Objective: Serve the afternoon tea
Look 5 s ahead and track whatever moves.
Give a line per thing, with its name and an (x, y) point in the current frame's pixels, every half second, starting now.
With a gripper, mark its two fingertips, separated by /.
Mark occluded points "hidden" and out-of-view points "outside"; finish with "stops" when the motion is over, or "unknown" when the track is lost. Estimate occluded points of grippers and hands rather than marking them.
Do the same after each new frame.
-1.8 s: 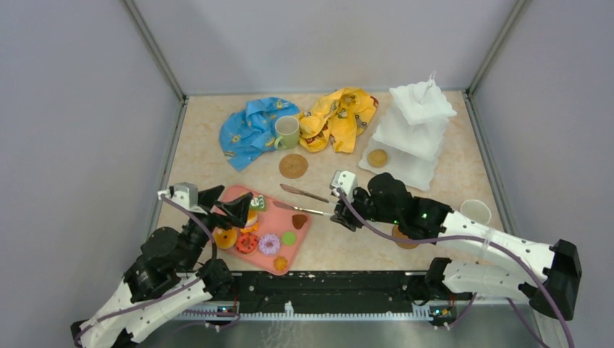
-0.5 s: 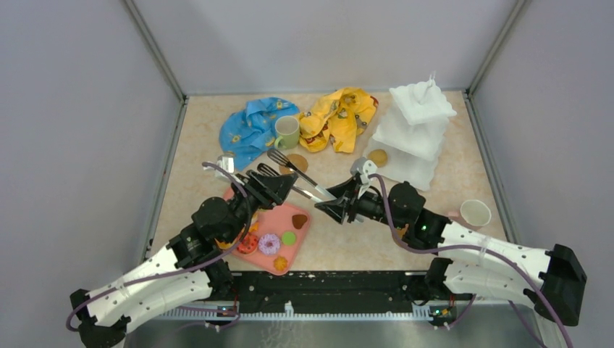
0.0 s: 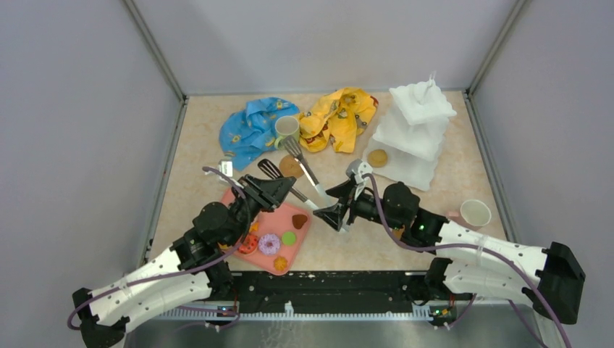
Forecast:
metal tongs with white handle: (307, 186) (291, 202) (293, 197) (296, 193) (298, 191) (296, 190) (298, 192) (306, 192) (321, 199) (328, 205) (328, 210)
robot's left gripper: (290, 178)/(294, 177) (288, 178)/(288, 177) (292, 179)/(293, 179) (306, 189)/(306, 189) (304, 187)/(304, 188) (299, 185)/(299, 185) (289, 183)/(291, 186) (258, 182)/(273, 194) (280, 167)/(304, 174) (280, 179)/(299, 185) (281, 186)/(302, 195)
robot's right gripper: (314, 209)/(325, 192) (328, 204)/(328, 204) (314, 216)/(325, 198) (309, 222)/(311, 203) (306, 222)/(307, 204) (304, 222)/(304, 208) (309, 224)/(308, 217) (319, 213)/(324, 206) (333, 215)/(339, 206) (338, 217)/(343, 209) (342, 221)/(346, 212)

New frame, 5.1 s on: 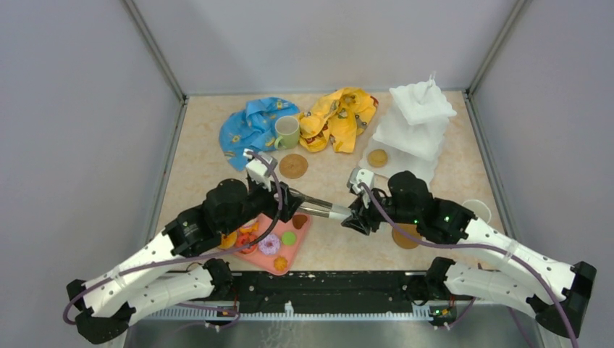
metal tongs with white handle: (328, 211) (325, 209) (322, 209) (332, 204) (346, 200) (347, 205) (345, 210) (345, 210) (345, 210) (351, 209) (359, 201)
robot's left gripper: (284, 186)/(304, 198) (315, 200)/(320, 218) (325, 209)/(327, 219) (309, 183)/(324, 210) (256, 160)/(287, 173) (241, 168)/(273, 178) stops
robot's right gripper: (342, 221)/(346, 211) (341, 215)/(343, 204) (339, 214)/(341, 202) (342, 216)/(346, 206) (351, 212)/(359, 207) (345, 222)/(363, 214) (342, 218)/(366, 211) (339, 222)/(362, 215) (340, 222)/(359, 215) (349, 218)/(361, 213) (353, 208)/(365, 202)

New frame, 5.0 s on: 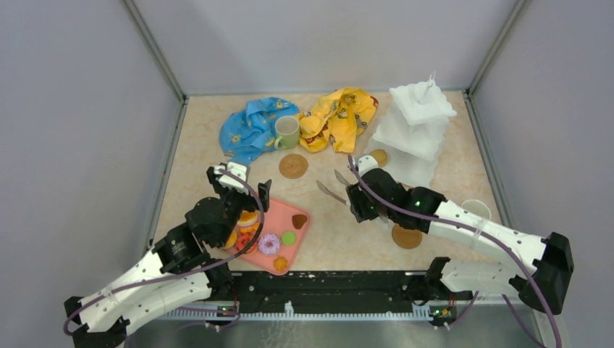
metal tongs with white handle: (359, 201) (349, 210) (333, 230) (327, 231) (347, 213) (356, 205) (361, 202) (361, 204) (352, 207) (338, 216) (324, 235)
robot's left gripper: (239, 169)/(271, 180) (233, 173)/(265, 182) (226, 175)/(259, 182) (219, 175)/(253, 180) stops
robot's right gripper: (353, 208)/(365, 202) (347, 214)/(356, 207) (333, 239)/(339, 230) (332, 239)/(337, 229) (342, 219)/(351, 212) (351, 209)/(362, 207) (353, 207)/(367, 205) (356, 209)/(358, 209) (353, 211)/(358, 210) (340, 222)/(344, 219) (326, 240)/(331, 228)

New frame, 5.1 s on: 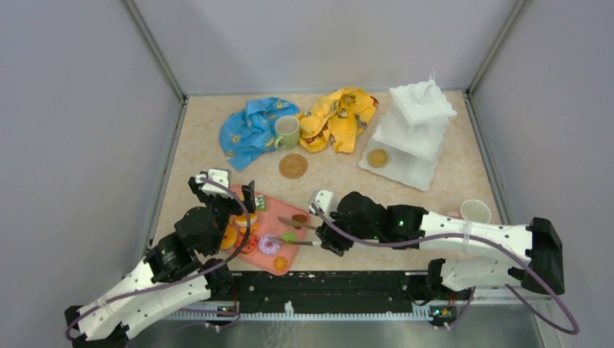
metal tongs with white handle: (321, 238) (319, 250) (319, 250) (319, 250) (319, 249) (321, 239) (320, 221) (345, 217) (350, 219) stops
robot's left gripper: (221, 175)/(254, 181) (219, 175)/(252, 180) (218, 176)/(251, 180) (218, 176)/(251, 181) (218, 176)/(251, 180) (217, 176)/(250, 180) (234, 176)/(264, 185) (240, 177)/(270, 184) (235, 178)/(265, 184) stops
robot's right gripper: (322, 244)/(328, 231) (314, 250)/(322, 230) (323, 264)/(326, 234) (328, 261)/(329, 236) (325, 257)/(326, 239) (325, 243)/(327, 230) (321, 230)/(327, 218) (345, 221)/(356, 214) (338, 227)/(357, 216) (345, 233)/(363, 223) (348, 230)/(358, 224)

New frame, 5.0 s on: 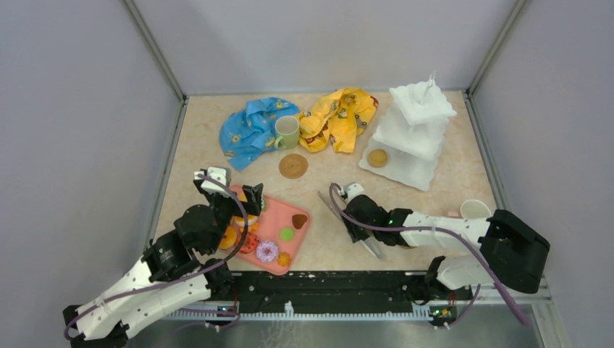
metal tongs with white handle: (351, 220) (348, 218) (329, 233) (316, 244) (311, 256) (315, 266) (315, 266) (310, 259) (312, 246) (318, 233) (323, 217)
robot's left gripper: (232, 178)/(262, 184) (232, 178)/(263, 184) (223, 176)/(255, 181) (196, 178)/(228, 176) (197, 179)/(229, 177) (199, 178)/(232, 177) (204, 178)/(237, 177) (216, 178)/(247, 181) (257, 189)/(282, 200) (283, 202)/(300, 222) (275, 184)/(302, 192)
robot's right gripper: (350, 230)/(359, 224) (348, 210)/(358, 204) (328, 240)/(333, 230) (311, 254)/(315, 240) (311, 259)/(315, 243) (313, 258)/(320, 239) (314, 265)/(320, 251) (316, 254)/(316, 254) (318, 236)/(318, 236) (322, 229)/(322, 229) (331, 211)/(331, 211)

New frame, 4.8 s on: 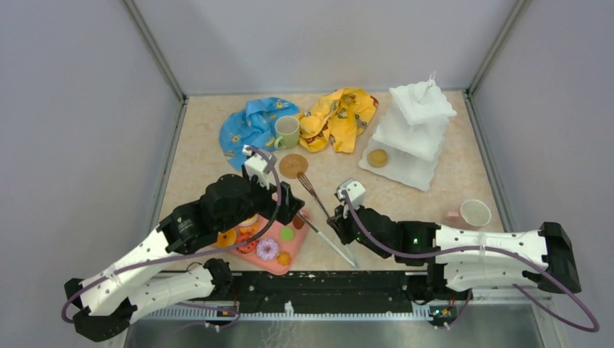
metal tongs with white handle: (323, 224) (321, 205) (317, 197) (323, 198) (320, 197) (321, 198) (321, 200) (337, 208) (345, 213) stops
robot's left gripper: (278, 189)/(304, 202) (285, 192)/(308, 194) (300, 193)/(314, 191) (299, 196)/(312, 195) (309, 195)/(323, 194) (310, 194)/(315, 193) (310, 197)/(314, 196) (327, 202)/(332, 201) (338, 208)/(344, 205) (321, 198)/(340, 192) (287, 180)/(309, 176)
robot's right gripper: (329, 218)/(329, 218) (328, 203)/(328, 203) (324, 196)/(324, 196) (331, 197)/(331, 197) (325, 199)/(325, 199) (332, 195)/(332, 195) (329, 198)/(333, 197) (359, 204)/(371, 202) (361, 211)/(387, 209) (357, 219)/(380, 216) (347, 225)/(361, 221)

